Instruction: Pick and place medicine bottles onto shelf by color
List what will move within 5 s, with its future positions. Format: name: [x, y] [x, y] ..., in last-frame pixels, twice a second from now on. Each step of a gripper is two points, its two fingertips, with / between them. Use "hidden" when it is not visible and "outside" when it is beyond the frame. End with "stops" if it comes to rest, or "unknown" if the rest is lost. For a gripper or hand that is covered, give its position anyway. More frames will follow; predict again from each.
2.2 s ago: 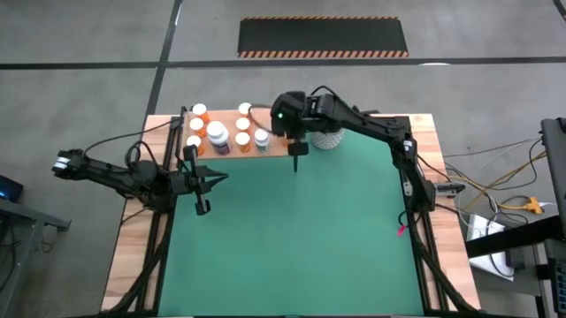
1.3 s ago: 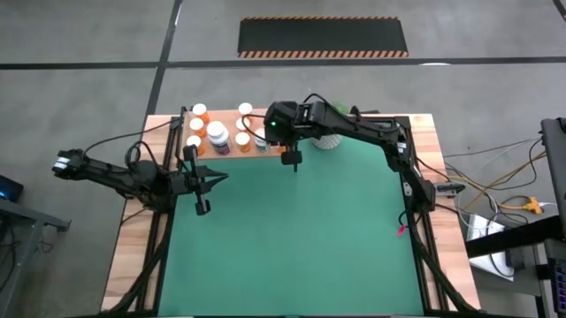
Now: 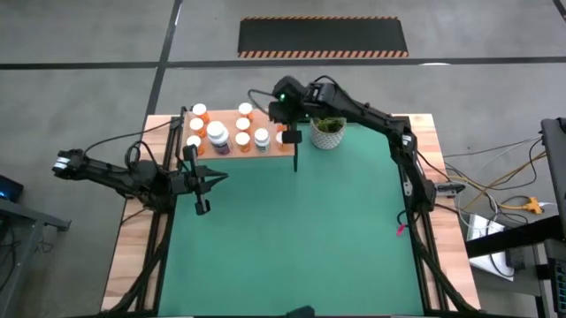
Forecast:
robot's left gripper: [228, 175]/[228, 175] [228, 175]/[228, 175] [228, 175]/[228, 175] [228, 175]/[228, 175] [228, 175]/[228, 175] [227, 172]/[227, 172] [242, 152]/[242, 152] [251, 130]/[251, 130] [247, 112]/[247, 112] [248, 119]/[248, 119] [246, 121]/[246, 121]
robot's right gripper: [279, 116]/[279, 116] [279, 117]/[279, 117] [280, 119]/[280, 119] [279, 120]/[279, 120] [281, 120]/[281, 120] [294, 163]/[294, 163] [308, 179]/[308, 179] [319, 183]/[319, 183] stops

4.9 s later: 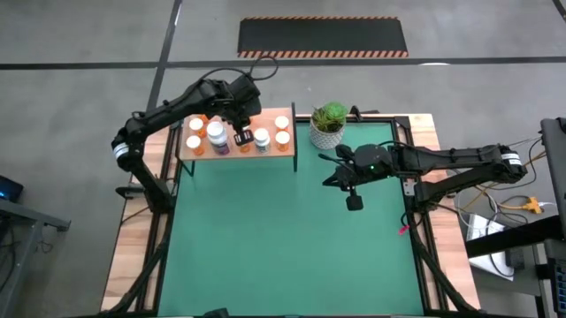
robot's left gripper: [246, 121]/[246, 121] [246, 123]/[246, 123] [247, 123]/[247, 123] [246, 121]/[246, 121] [257, 169]/[257, 169] [229, 208]/[229, 208] [215, 200]/[215, 200] [221, 204]/[221, 204] stops
robot's right gripper: [322, 184]/[322, 184] [322, 184]/[322, 184] [322, 184]/[322, 184] [322, 184]/[322, 184] [322, 191]/[322, 191] [339, 191]/[339, 191] [355, 183]/[355, 183] [366, 186]/[366, 186] stops

